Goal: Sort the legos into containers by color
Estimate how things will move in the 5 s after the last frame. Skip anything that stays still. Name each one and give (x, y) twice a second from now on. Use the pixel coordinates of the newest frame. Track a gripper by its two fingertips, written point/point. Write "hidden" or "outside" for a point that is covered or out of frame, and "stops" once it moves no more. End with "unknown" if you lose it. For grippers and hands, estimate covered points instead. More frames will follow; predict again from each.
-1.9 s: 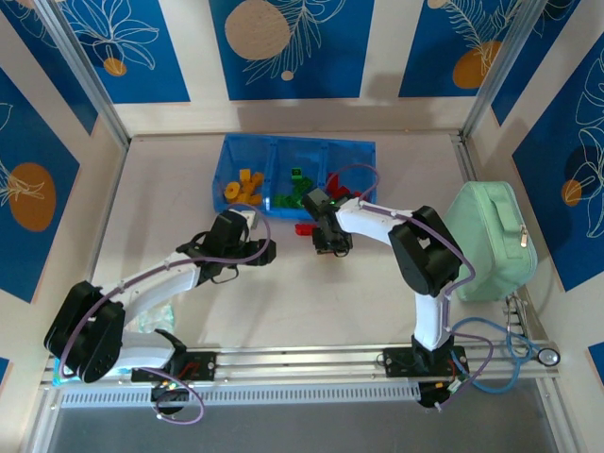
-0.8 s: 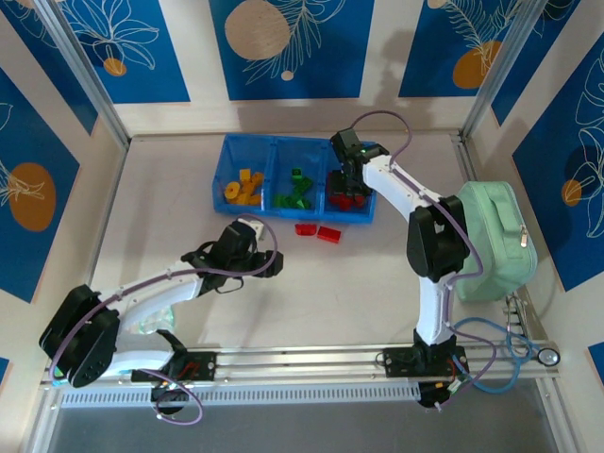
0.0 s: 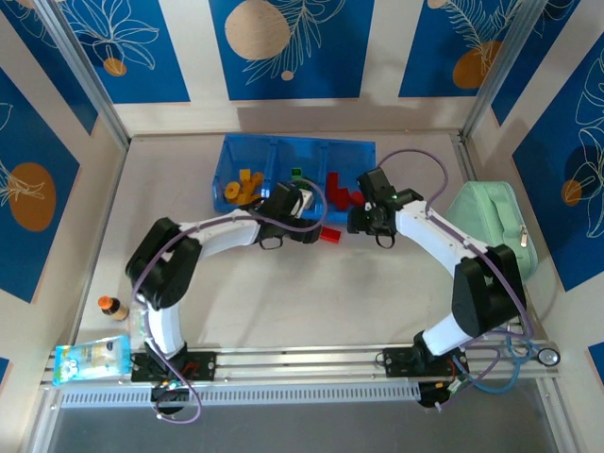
small red lego brick: hidden hidden hidden (313, 224) (325, 203) (337, 182) (344, 185) (344, 189) hidden hidden hidden
robot's left gripper: (295, 224)/(315, 231) (301, 221)/(321, 231) (296, 233)/(312, 241) (297, 236)/(306, 240) (302, 234)/(307, 237) (319, 197)/(323, 200) (332, 178)/(340, 183) (324, 169)/(344, 179) (284, 194)/(306, 205) (245, 235)/(268, 243) (234, 242)/(259, 247)
robot's right gripper: (357, 226)/(379, 226) (367, 232)/(390, 235) (366, 230)/(388, 233) (366, 230)/(388, 233) (367, 233)/(389, 236) (373, 234)/(395, 238) (375, 241)/(397, 245) (366, 245)/(390, 247) (333, 245)/(356, 240) (320, 244)/(338, 237) (319, 237)/(325, 234)

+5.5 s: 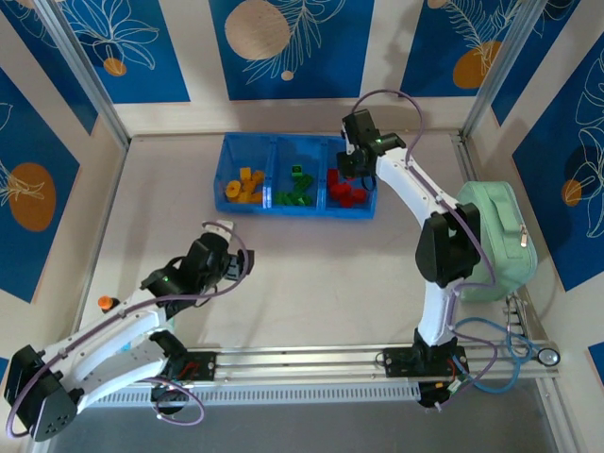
robot's left gripper: (223, 248)/(248, 252) (200, 249)/(227, 250) (161, 238)/(198, 235) (150, 244)/(187, 241) (142, 254)/(179, 246) (134, 252)/(168, 240) (150, 238)/(184, 228) (174, 216)/(208, 216) stops
robot's right gripper: (346, 170)/(356, 168) (346, 174)/(369, 171) (376, 220)/(411, 220) (389, 249)/(424, 248) (399, 241)/(435, 246) (407, 222)/(440, 231) (383, 216)/(416, 216) (383, 216)/(416, 215) (391, 206)/(422, 208) stops

